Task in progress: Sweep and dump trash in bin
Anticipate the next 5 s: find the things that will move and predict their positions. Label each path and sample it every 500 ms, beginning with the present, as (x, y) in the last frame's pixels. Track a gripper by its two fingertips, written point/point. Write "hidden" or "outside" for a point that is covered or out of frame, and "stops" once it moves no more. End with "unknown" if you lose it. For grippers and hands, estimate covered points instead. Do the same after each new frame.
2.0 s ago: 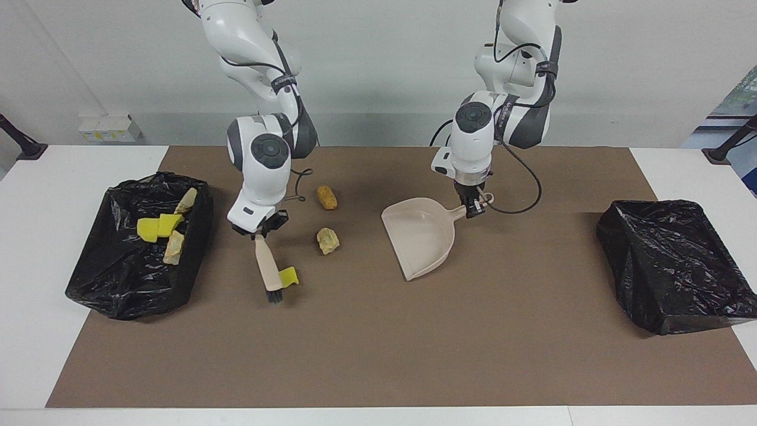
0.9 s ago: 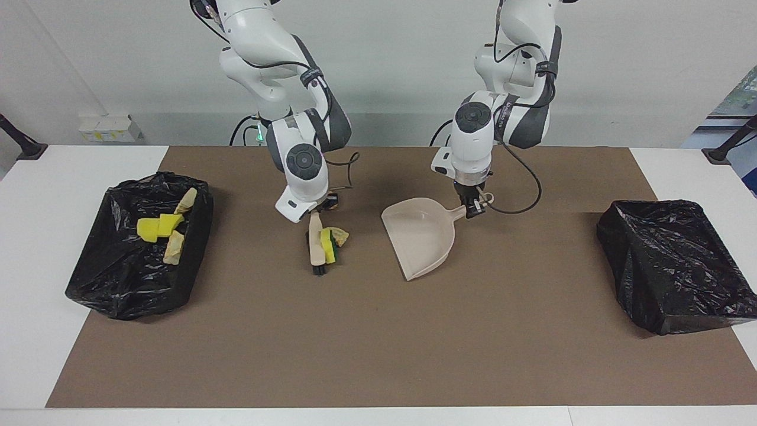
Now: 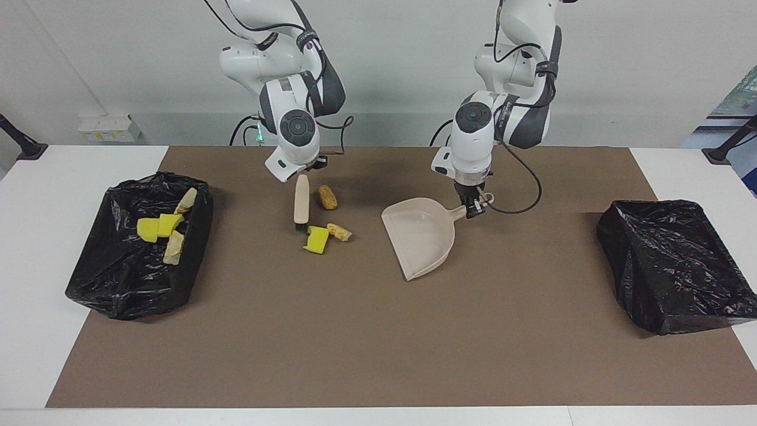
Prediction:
beige hand brush: (302, 195) (311, 187) (320, 179) (352, 193) (324, 196) (279, 218) (288, 220) (328, 215) (375, 210) (393, 199) (400, 185)
yellow sponge piece: (317, 239) (312, 240) (307, 241) (306, 241) (306, 241) (306, 241) (311, 240) (343, 228) (385, 223) (397, 239) (396, 262)
pale bread chunk: (339, 232) (336, 235) (333, 238) (332, 238) (332, 238) (332, 238) (333, 238) (356, 230) (395, 228) (412, 234) (418, 242)
golden-brown nugget: (326, 198) (329, 198) (331, 199) (360, 217) (367, 221) (368, 221) (368, 221) (373, 219) (399, 215) (415, 217) (424, 220)
robot's right gripper: (300, 168)/(308, 169) (316, 154)/(323, 156) (343, 161)/(350, 163) (365, 170)/(372, 173) (327, 168)/(335, 169) (270, 196)/(279, 195) (276, 198)/(285, 197) (324, 192)/(332, 191) (380, 192)/(388, 192) (405, 183)/(413, 183) (389, 160)/(397, 159)

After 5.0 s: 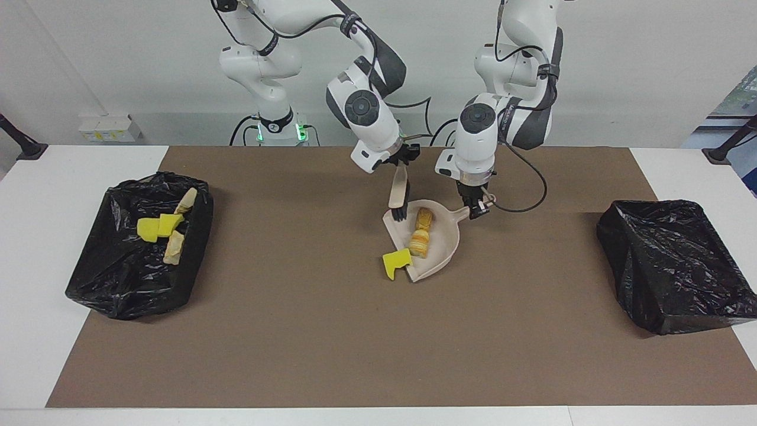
beige hand brush: (400, 185) (349, 210) (353, 227) (377, 245) (403, 228) (401, 217) (387, 204) (355, 207) (348, 203) (351, 196) (365, 189)
beige dustpan: (427, 235) (428, 235) (429, 234) (429, 232) (429, 232) (428, 230) (426, 225) (425, 227) (431, 223) (439, 218) (451, 212)
yellow sponge piece: (396, 263) (397, 263) (398, 263) (406, 261) (418, 257) (413, 251) (403, 245) (402, 246) (404, 240) (408, 232) (419, 224)
pale bread chunk: (419, 243) (422, 244) (423, 242) (425, 241) (430, 242) (431, 240) (426, 238) (424, 240) (428, 237) (435, 232) (447, 226)
golden-brown nugget: (425, 220) (427, 220) (427, 219) (427, 217) (427, 217) (427, 215) (426, 212) (426, 214) (432, 210) (440, 205) (451, 200)
robot's left gripper: (467, 211)/(472, 219) (470, 210)/(475, 218) (470, 206)/(476, 214) (470, 206)/(475, 213) (470, 205)/(475, 213) (471, 207)/(474, 215) (470, 207)/(474, 215) (471, 208)/(474, 216) (473, 212)/(475, 221) (488, 209)/(490, 218) (510, 203)/(513, 211)
robot's right gripper: (387, 160)/(396, 159) (342, 191)/(351, 190) (346, 229)/(355, 227) (371, 220)/(380, 218) (390, 203)/(398, 200) (383, 185)/(391, 182) (373, 179)/(381, 176) (340, 182)/(349, 180) (333, 171)/(341, 170) (343, 172)/(351, 171) (374, 159)/(382, 159)

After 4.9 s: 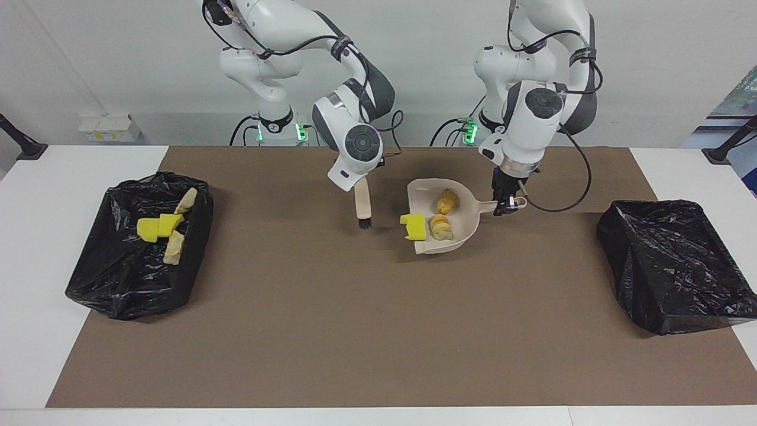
beige hand brush: (362, 192) (394, 171) stops
beige dustpan: (446, 213) (489, 203) (517, 194) (558, 181) (626, 177) (680, 189) (710, 204) (720, 222) (720, 224) (699, 222) (590, 249)
yellow sponge piece: (414, 226) (462, 211) (507, 202) (560, 194) (626, 190) (673, 204) (682, 224) (658, 251) (653, 257) stops
pale bread chunk: (441, 227) (493, 218) (528, 211) (571, 199) (643, 194) (696, 203) (704, 223) (671, 254) (666, 263) stops
golden-brown nugget: (446, 201) (492, 194) (517, 186) (558, 175) (629, 169) (683, 177) (688, 196) (649, 227) (643, 232) (643, 232) hidden
robot's left gripper: (507, 203)/(510, 212) (534, 200)/(539, 208) (554, 196)/(560, 204) (582, 184)/(590, 193) (677, 172)/(685, 180) (754, 167)/outside outside outside outside outside (648, 213)/(658, 222)
robot's right gripper: (371, 161)/(379, 160) (389, 153)/(396, 153) (386, 154)/(396, 153) (379, 152)/(406, 151) (376, 158)/(406, 158) (329, 176)/(363, 174) (254, 194)/(291, 193) (186, 182)/(226, 183) (153, 165)/(194, 168) (152, 157)/(193, 160) (157, 147)/(197, 150)

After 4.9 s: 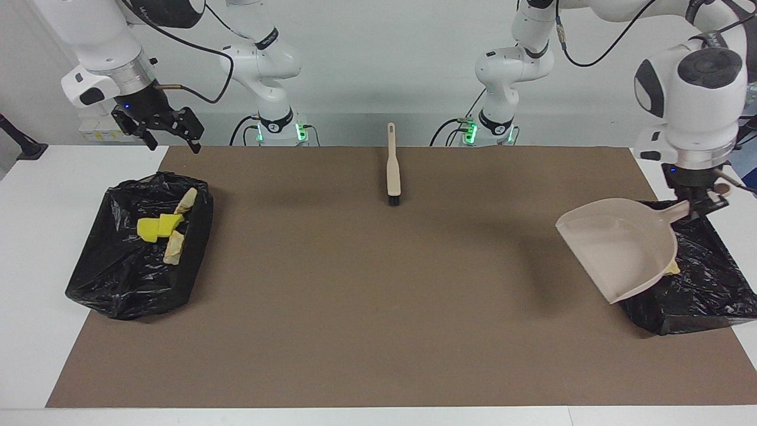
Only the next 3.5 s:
beige dustpan: (622, 244) (497, 264) (443, 273) (417, 278) (403, 279) stops
robot's left gripper: (689, 205)/(700, 214) (531, 220)/(541, 227) (455, 221)/(466, 225) (413, 228)/(424, 229) (398, 231)/(412, 232) (440, 227)/(473, 225) (510, 204)/(545, 207) (557, 164)/(598, 169)
robot's right gripper: (156, 148)/(196, 151) (159, 148)/(199, 151) (160, 149)/(200, 151) (160, 148)/(201, 150) (155, 156)/(198, 159) (167, 157)/(211, 159) stops

